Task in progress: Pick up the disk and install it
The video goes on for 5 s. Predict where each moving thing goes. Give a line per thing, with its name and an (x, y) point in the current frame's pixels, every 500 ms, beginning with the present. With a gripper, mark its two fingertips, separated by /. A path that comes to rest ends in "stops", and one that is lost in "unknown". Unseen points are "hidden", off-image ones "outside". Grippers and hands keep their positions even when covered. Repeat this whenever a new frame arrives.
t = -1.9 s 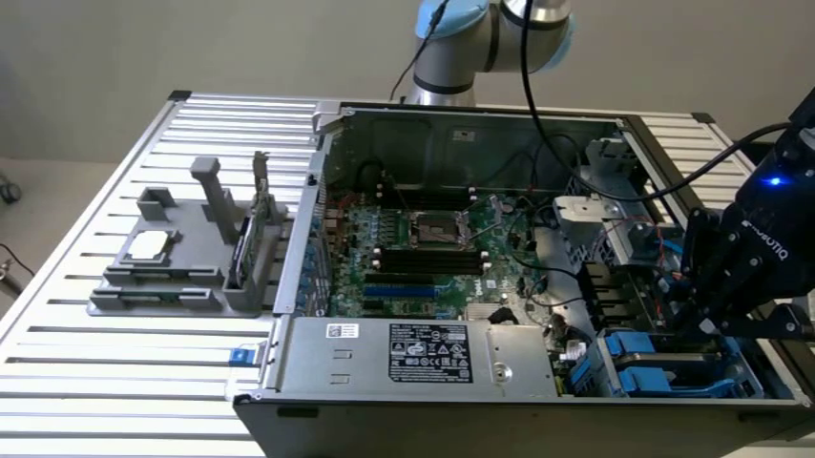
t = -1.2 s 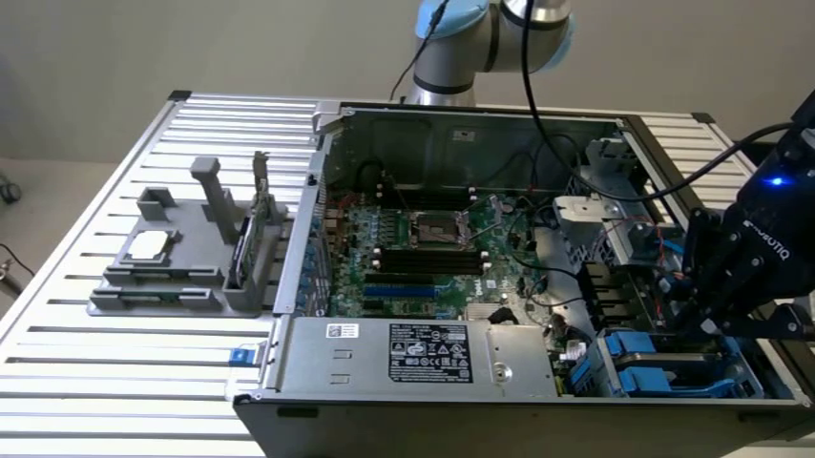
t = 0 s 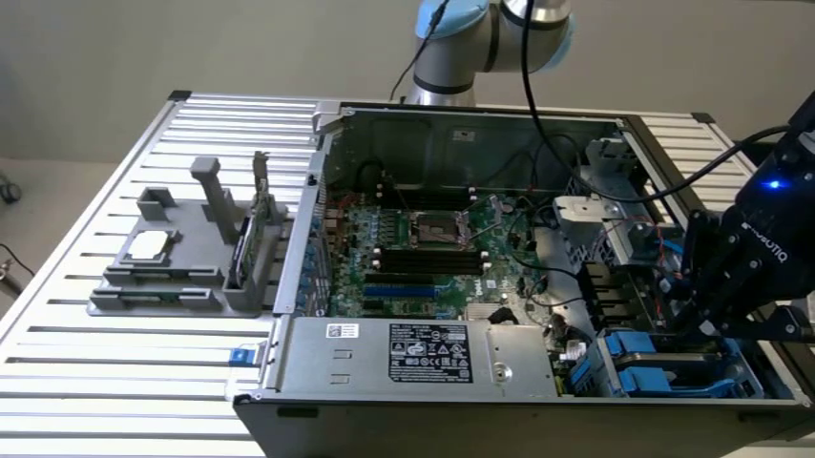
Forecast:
black Robotiq gripper: (665, 316)/(671, 337) (665, 316)/(671, 337) (667, 315)/(676, 339) (670, 313)/(684, 342) (677, 304)/(694, 334) (688, 295)/(705, 326) (702, 288)/(717, 318) (696, 278)/(711, 308) (690, 269)/(705, 297) (683, 264)/(697, 292) (676, 271)/(685, 299)

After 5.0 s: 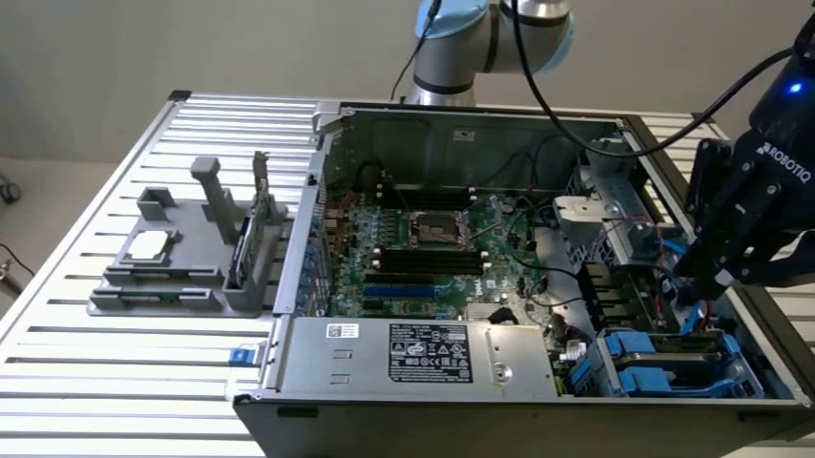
black Robotiq gripper: (676, 271)/(685, 299) (671, 277)/(680, 302) (665, 283)/(674, 305) (661, 288)/(668, 307) (656, 293)/(663, 310) (652, 296)/(658, 311) (651, 295)/(657, 310) (651, 292)/(657, 308) (651, 291)/(657, 307) (653, 297)/(659, 312) (655, 301)/(661, 316)

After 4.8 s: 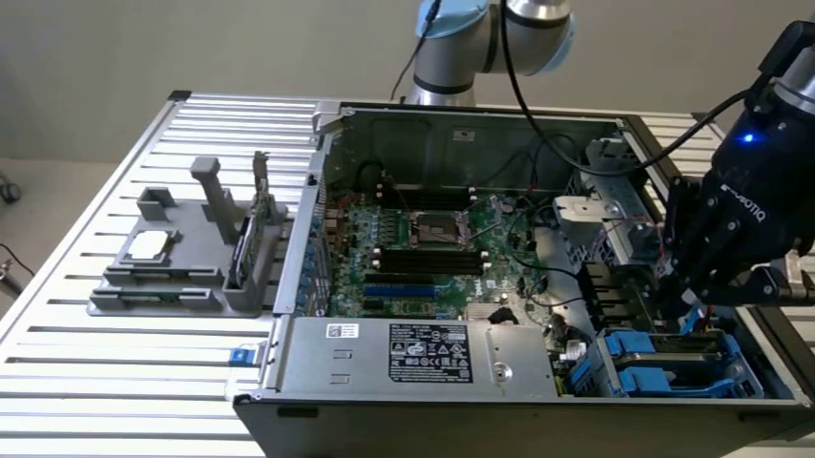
black Robotiq gripper: (655, 300)/(661, 316) (655, 302)/(662, 317) (656, 303)/(663, 319) (657, 305)/(664, 320) (658, 307)/(665, 322) (659, 308)/(666, 323) (660, 310)/(667, 325) (661, 312)/(667, 328) stops

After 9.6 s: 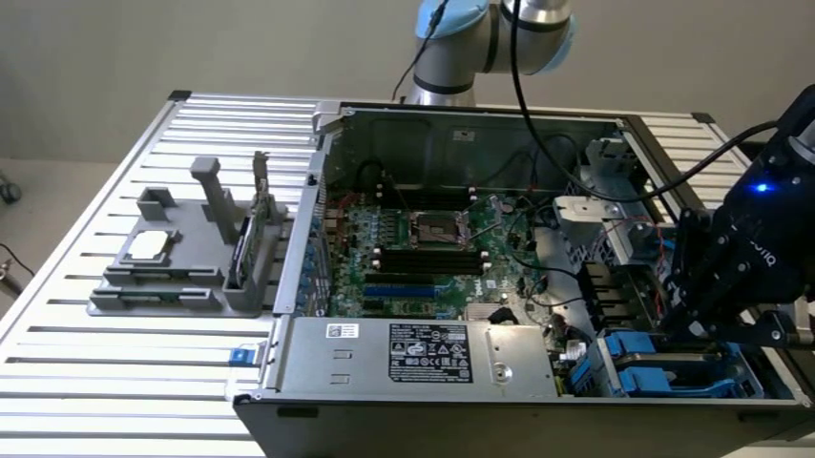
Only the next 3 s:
black Robotiq gripper: (661, 328)/(667, 343) (657, 324)/(664, 339) (653, 320)/(660, 335) (650, 315)/(657, 331) (646, 311)/(653, 327) stops

